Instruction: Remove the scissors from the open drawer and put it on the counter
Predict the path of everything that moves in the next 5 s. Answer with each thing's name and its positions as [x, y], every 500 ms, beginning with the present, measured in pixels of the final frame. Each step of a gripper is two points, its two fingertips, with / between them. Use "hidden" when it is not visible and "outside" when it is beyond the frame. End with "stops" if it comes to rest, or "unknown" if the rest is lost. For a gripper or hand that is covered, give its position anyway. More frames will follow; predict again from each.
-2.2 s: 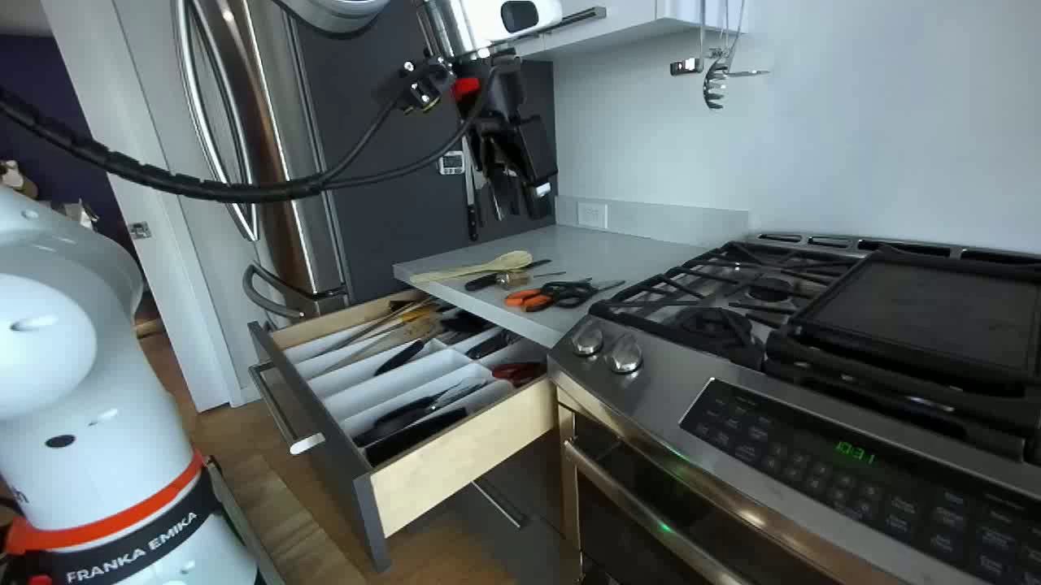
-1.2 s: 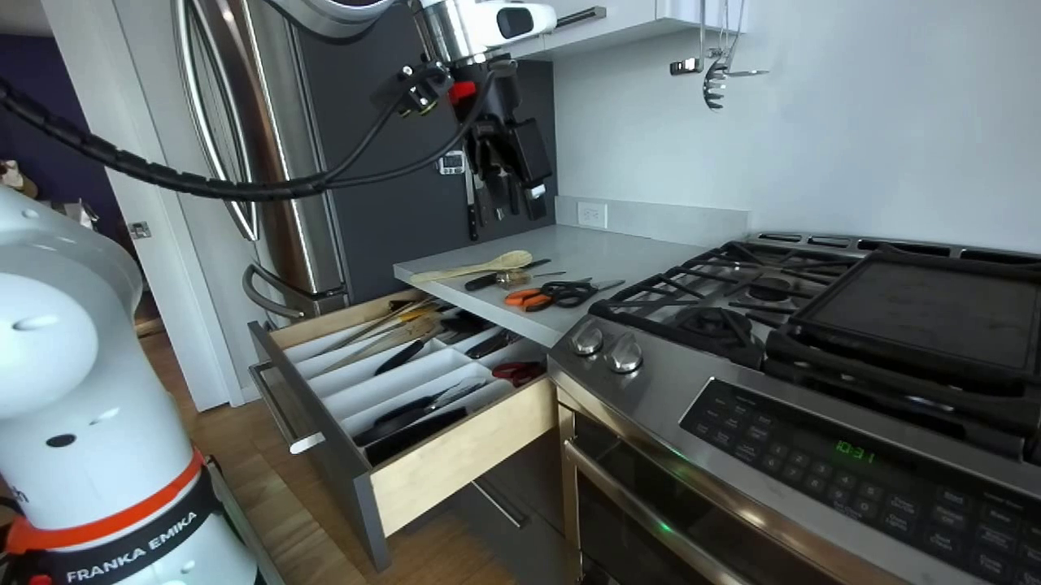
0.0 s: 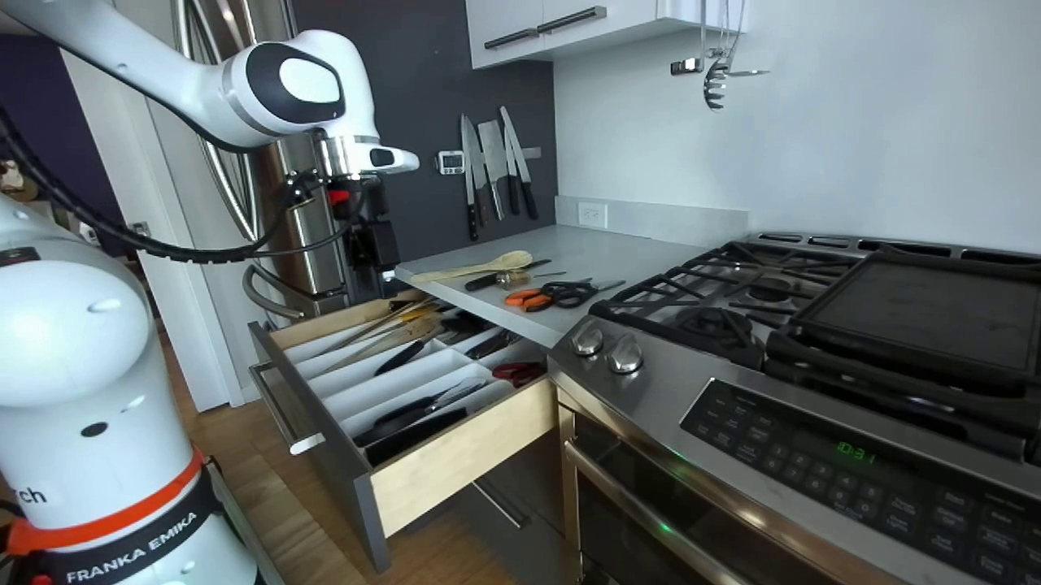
gripper: [392, 298]/[370, 295] [393, 298]/[371, 297] [365, 333]/[346, 335] [354, 370]/[343, 370] [371, 394]/[364, 394] [385, 399]/[379, 398] [405, 398]/[396, 394] [415, 413]/[406, 410] stops

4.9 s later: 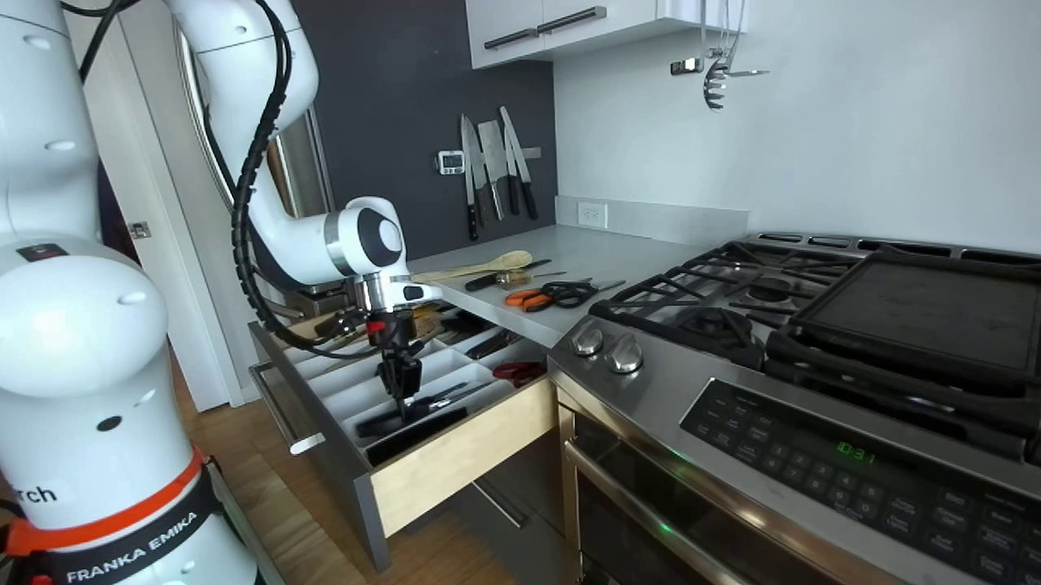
black-handled scissors: [410, 413] [413, 394] [413, 375] [407, 358] [394, 345] [384, 331] [404, 299] [454, 277] [474, 268] [483, 265] [512, 259]
gripper: [411, 419]/[409, 419] [417, 402]/[415, 402] [418, 386]/[416, 385] [416, 367]/[413, 366] [406, 357]/[403, 356] [396, 339]/[392, 338] [411, 315]/[407, 314] [469, 295]/[466, 292] [475, 289]/[472, 287] [484, 284]/[481, 281] [513, 276]/[511, 274]

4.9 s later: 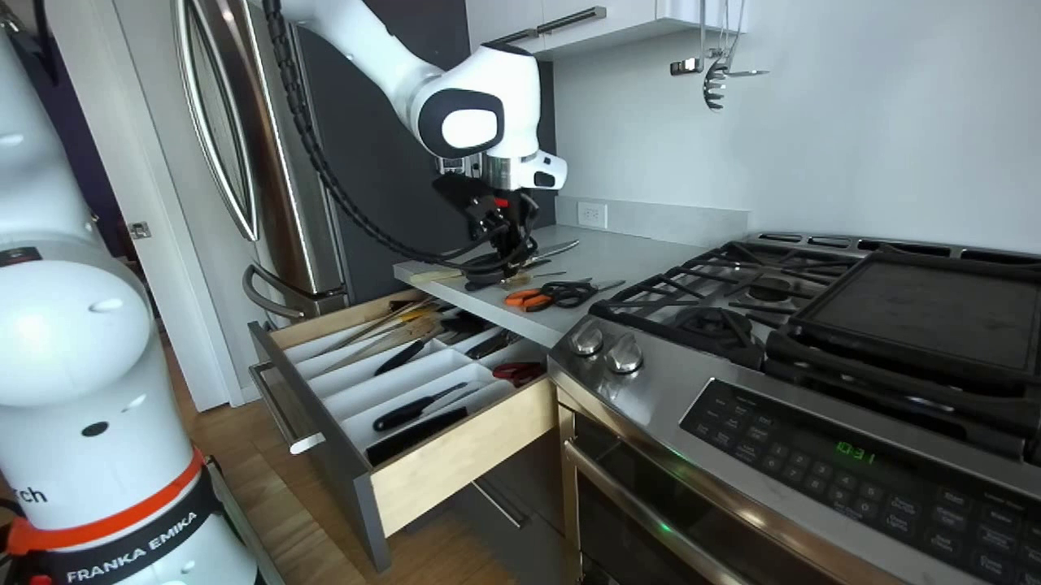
black-handled scissors: [511, 260] [522, 256] [523, 259] [528, 269] [533, 276] [533, 280] stops
gripper: [510, 277]/[508, 275] [527, 269]/[524, 267] [524, 267]/[521, 266] [532, 277]/[530, 276] [537, 282]/[535, 282] [534, 284]/[532, 284] [534, 287]/[532, 287] [543, 283]/[530, 282] [553, 260]/[525, 261] [519, 223]/[483, 225] [462, 201]/[419, 204]

